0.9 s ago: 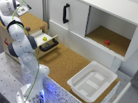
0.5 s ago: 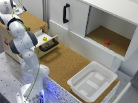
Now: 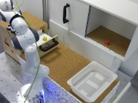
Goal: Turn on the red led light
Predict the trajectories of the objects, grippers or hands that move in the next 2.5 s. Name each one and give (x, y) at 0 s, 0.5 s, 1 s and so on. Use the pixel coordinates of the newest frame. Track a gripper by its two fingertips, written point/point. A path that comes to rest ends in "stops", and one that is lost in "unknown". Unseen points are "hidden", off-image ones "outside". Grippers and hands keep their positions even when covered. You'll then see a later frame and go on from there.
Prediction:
gripper: (11, 19)/(2, 20) (10, 19)/(2, 19) (8, 20)/(1, 21) (7, 20)/(5, 20) (7, 21)/(7, 21) (8, 22)/(8, 22)

